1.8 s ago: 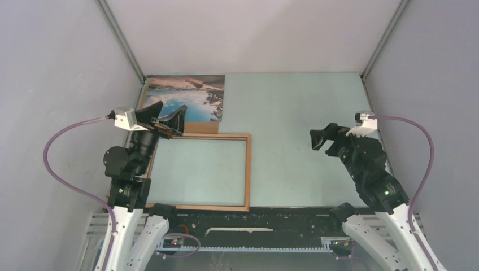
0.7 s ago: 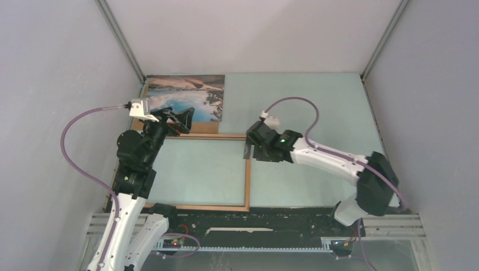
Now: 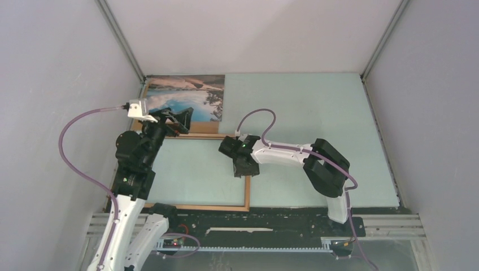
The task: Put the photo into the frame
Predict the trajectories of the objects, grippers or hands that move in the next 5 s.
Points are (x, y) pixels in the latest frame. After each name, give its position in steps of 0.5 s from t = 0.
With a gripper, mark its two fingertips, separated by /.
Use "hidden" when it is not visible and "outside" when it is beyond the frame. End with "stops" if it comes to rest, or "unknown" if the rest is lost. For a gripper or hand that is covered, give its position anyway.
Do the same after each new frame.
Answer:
wooden picture frame: (198, 171) (198, 171) (211, 167) (238, 160) (271, 145) (291, 133) (292, 130) stops
clear plastic sheet: (198, 171) (198, 171) (211, 167) (238, 160) (271, 145) (291, 133) (292, 130) stops
robot's left gripper: (171, 107)/(191, 107) (171, 107)/(191, 107) (171, 107)/(191, 107) (171, 107)/(191, 107) (172, 108)/(191, 107) (174, 108)/(193, 107) (174, 108)/(194, 108) (175, 108)/(194, 107) (174, 108)/(194, 107) (177, 107)/(196, 106) (185, 110)/(203, 107)
robot's right gripper: (242, 175)/(252, 174) (249, 176)/(251, 176) (262, 170)/(263, 170) (292, 158)/(294, 158) (326, 146)/(328, 146) (345, 144)/(347, 144) (340, 142)/(342, 143) (335, 142)/(340, 143) (321, 131)/(328, 134) (267, 135)/(274, 138) (237, 109)/(244, 116)

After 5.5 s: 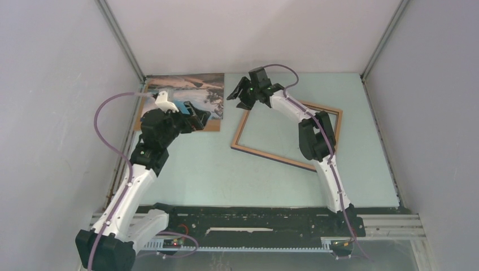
robot's left gripper: (191, 115)/(209, 112) (191, 113)/(208, 110) (191, 113)/(208, 111) (191, 113)/(208, 110) (191, 113)/(208, 110) (191, 113)/(208, 110) (191, 113)/(208, 110) (191, 113)/(208, 110) (201, 114)/(218, 111) (222, 136)/(236, 130) (235, 151)/(235, 133)
robot's right gripper: (228, 99)/(237, 106) (228, 108)/(241, 117) (231, 112)/(245, 120) (230, 110)/(240, 119) (230, 109)/(236, 117) (230, 108)/(232, 113) (227, 107)/(229, 110) (232, 111)/(232, 111) (265, 119)/(265, 119) (274, 134)/(274, 134) (271, 135)/(271, 135)

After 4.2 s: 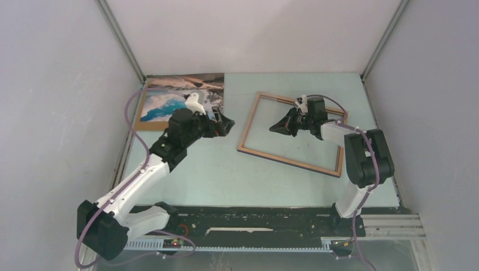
robot's left gripper: (215, 122)/(233, 121) (225, 150)/(232, 136) (240, 151)/(238, 132) (245, 148)/(241, 134) (245, 138)/(244, 137) (247, 138)/(247, 138) (248, 139)/(248, 139) (250, 151)/(249, 140) (236, 158)/(240, 148) (221, 145)/(232, 137) (222, 145)/(233, 137)
robot's right gripper: (270, 129)/(270, 129) (275, 136)/(275, 136) (270, 133)/(270, 133) (267, 134)/(267, 134) (267, 136)/(268, 138) (266, 123)/(270, 133) (266, 126)/(267, 128) (296, 126)/(296, 126) (323, 134)/(323, 134) (330, 129)/(330, 129) (333, 129)/(333, 129)

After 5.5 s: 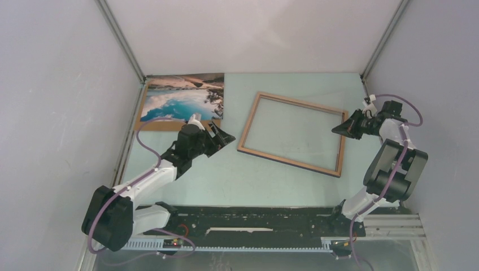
wooden picture frame: (296, 132) (296, 132) (296, 132) (296, 132) (296, 132) (295, 132) (295, 132) (295, 132) (295, 132) (294, 132) (286, 132)
robot's left gripper: (223, 146)/(234, 138) (223, 146)/(234, 138) (223, 146)/(233, 138) (223, 143)/(234, 135) (226, 135)/(238, 127) (230, 134)/(243, 127) (231, 134)/(243, 126) (230, 128)/(244, 124) (237, 127)/(251, 127) (240, 134)/(245, 134) (235, 139)/(237, 138)

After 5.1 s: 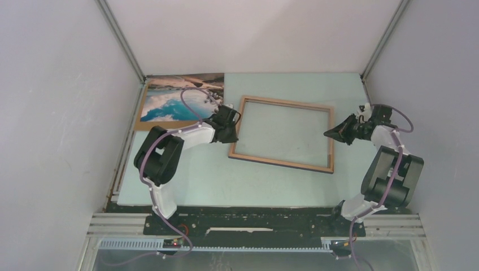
clear plastic sheet: (284, 131) (284, 128) (289, 118) (291, 114) (288, 111) (283, 108) (278, 104) (275, 100) (276, 102) (279, 105) (281, 113)
robot's left gripper: (233, 140)/(236, 140) (224, 128)/(238, 126) (231, 126)/(243, 122) (237, 125)/(248, 120) (247, 119)/(255, 113) (237, 124)/(243, 119) (235, 135)/(239, 124) (244, 124)/(249, 111) (258, 117)/(259, 105) (249, 111)/(249, 100) (244, 115)/(244, 105)
robot's right gripper: (325, 134)/(325, 134) (321, 122)/(321, 122) (328, 104)/(328, 104) (338, 97)/(338, 97) (327, 97)/(327, 97) (314, 96)/(314, 96) (308, 90)/(308, 90) (306, 90)/(306, 90) (307, 91)/(307, 91) (314, 96)/(314, 96) (321, 110)/(321, 110)

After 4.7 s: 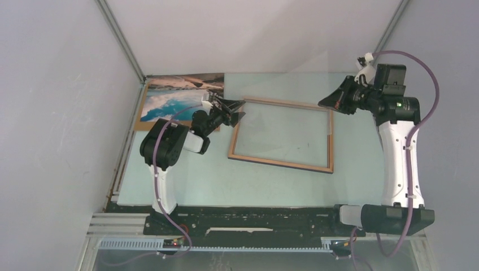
clear plastic sheet: (281, 107) (282, 117) (282, 121) (283, 124) (282, 122) (282, 122) (283, 123) (283, 126) stops
robot's left gripper: (245, 112)/(245, 101) (242, 114)/(241, 106) (239, 116)/(240, 111) (239, 117)/(240, 111) (240, 115)/(242, 108) (242, 115)/(244, 108) (243, 114)/(245, 107) (243, 114)/(245, 108) (243, 117)/(245, 112) (245, 119)/(247, 114) (246, 119)/(248, 115)
robot's right gripper: (320, 103)/(320, 103) (321, 116)/(321, 116) (321, 120)/(321, 120) (323, 128)/(323, 128) (322, 125)/(322, 125) (322, 126)/(322, 126) (323, 128)/(323, 128) (321, 131)/(321, 131) stops

